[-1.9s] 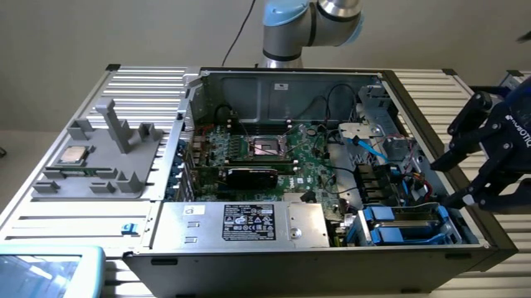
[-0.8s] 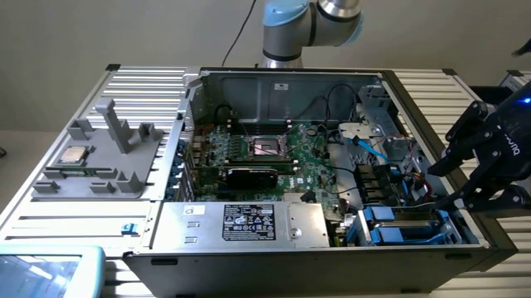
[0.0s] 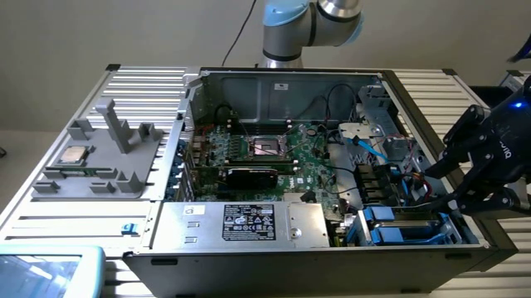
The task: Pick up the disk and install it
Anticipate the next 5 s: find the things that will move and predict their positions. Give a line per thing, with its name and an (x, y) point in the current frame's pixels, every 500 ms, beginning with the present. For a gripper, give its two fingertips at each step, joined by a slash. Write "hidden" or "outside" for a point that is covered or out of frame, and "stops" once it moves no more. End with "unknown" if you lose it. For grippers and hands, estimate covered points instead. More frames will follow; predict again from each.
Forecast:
red and black cable bundle: (417, 185) (417, 185) (416, 185) (415, 186) (413, 186) (412, 186) (410, 186) (409, 187) (407, 188) stops
gripper: (439, 207)/(433, 176) (433, 207)/(428, 177) (427, 206)/(423, 176) (421, 205)/(418, 175) (418, 206)/(415, 176) (415, 203)/(412, 180) (414, 203)/(411, 180) (412, 200)/(411, 183) (412, 199)/(410, 183) (411, 197)/(410, 185) (410, 195)/(410, 187)

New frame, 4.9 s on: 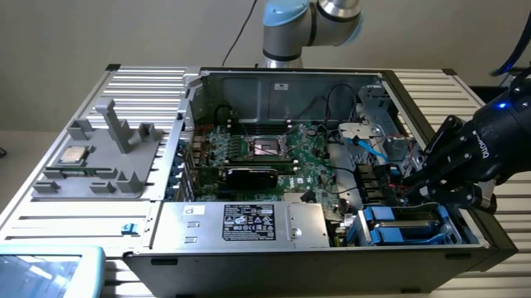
red and black cable bundle: (405, 190) (405, 190) (405, 190) (405, 190) (407, 189) (410, 189) (411, 188) (412, 188) (411, 187) (412, 188) (416, 192)
gripper: (411, 196)/(410, 186) (411, 195)/(410, 187) (411, 194)/(410, 188) (411, 192)/(411, 189) (417, 193)/(417, 190) (419, 189)/(418, 186) (419, 187)/(419, 184) (419, 187)/(419, 185) (419, 187)/(418, 184) (420, 188)/(419, 185) (425, 195)/(424, 192)

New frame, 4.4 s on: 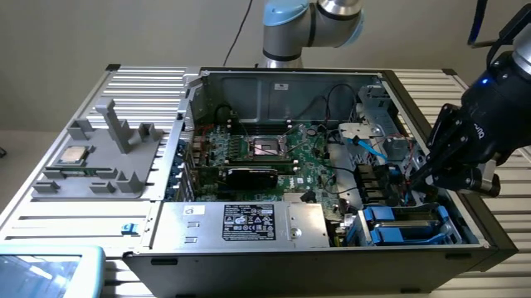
red and black cable bundle: (411, 187) (415, 191) (416, 194) (414, 196) (412, 197) (413, 200) (414, 203) (413, 204) (412, 204) stops
gripper: (419, 187)/(419, 185) (424, 194)/(423, 191) (425, 195)/(425, 193) (419, 195)/(418, 193) (415, 198)/(414, 195) (417, 203)/(417, 200) (418, 206)/(417, 204) (415, 209)/(414, 206) stops

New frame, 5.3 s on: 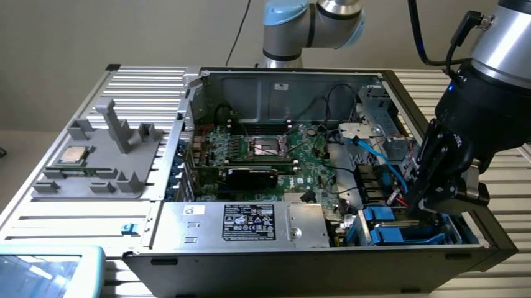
red and black cable bundle: (407, 203) (412, 197) (416, 190) (420, 188) (423, 187) (425, 187) stops
gripper: (416, 216)/(414, 204) (417, 217)/(415, 202) (421, 218)/(418, 194) (425, 216)/(421, 188) (430, 212)/(426, 184) (436, 206)/(431, 178) (438, 204)/(433, 175) (438, 204)/(433, 175) (438, 204)/(434, 175) (437, 205)/(432, 176) (441, 209)/(435, 179)

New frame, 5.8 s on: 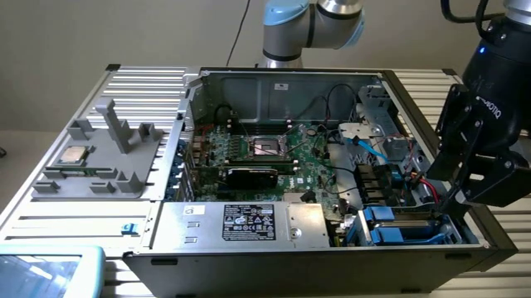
gripper: (452, 211)/(438, 179) (456, 211)/(440, 179) (455, 212)/(439, 179) (455, 213)/(438, 180) (459, 214)/(440, 181) (465, 213)/(442, 180) (469, 212)/(443, 179) (470, 211)/(442, 179) (471, 215)/(444, 181) stops

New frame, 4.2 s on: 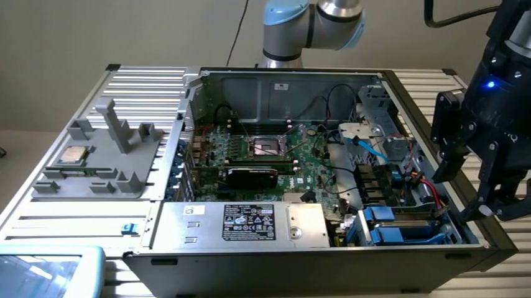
gripper: (472, 216)/(445, 182) (469, 215)/(444, 179) (465, 212)/(443, 175) (461, 207)/(441, 169) (462, 207)/(442, 169) (461, 212)/(442, 173) (458, 217)/(438, 179) (452, 220)/(431, 183) (445, 223)/(422, 187) (438, 225)/(414, 190) (438, 225)/(414, 191)

